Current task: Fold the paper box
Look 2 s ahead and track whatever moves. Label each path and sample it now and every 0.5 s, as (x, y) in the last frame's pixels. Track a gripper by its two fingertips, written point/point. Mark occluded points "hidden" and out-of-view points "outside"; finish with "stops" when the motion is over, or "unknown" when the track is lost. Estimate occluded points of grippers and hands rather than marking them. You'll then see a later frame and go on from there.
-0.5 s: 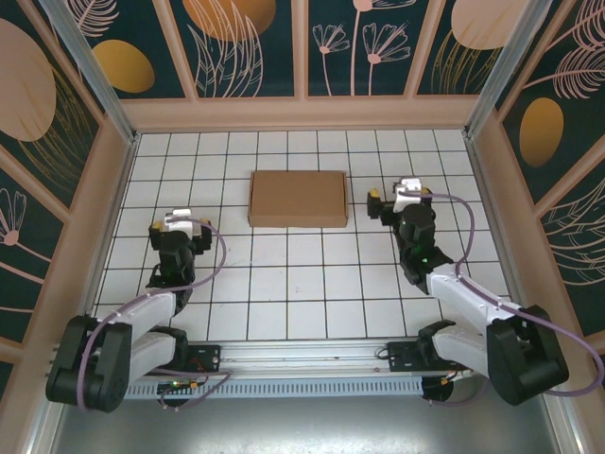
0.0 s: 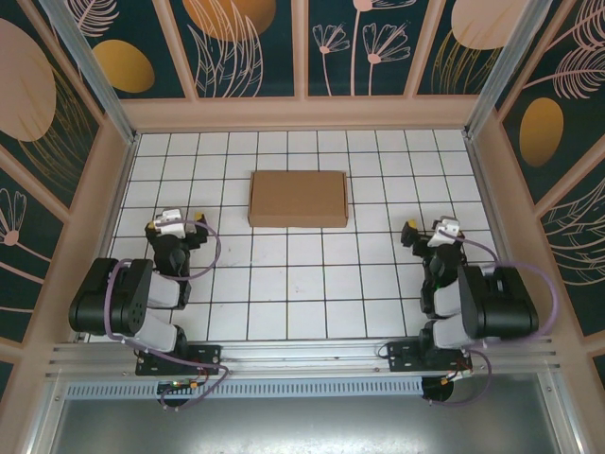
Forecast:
robot's left gripper: (161, 219)/(195, 214) (161, 205)/(195, 201) stops
robot's right gripper: (414, 220)/(447, 226) (407, 200)/(438, 202) stops

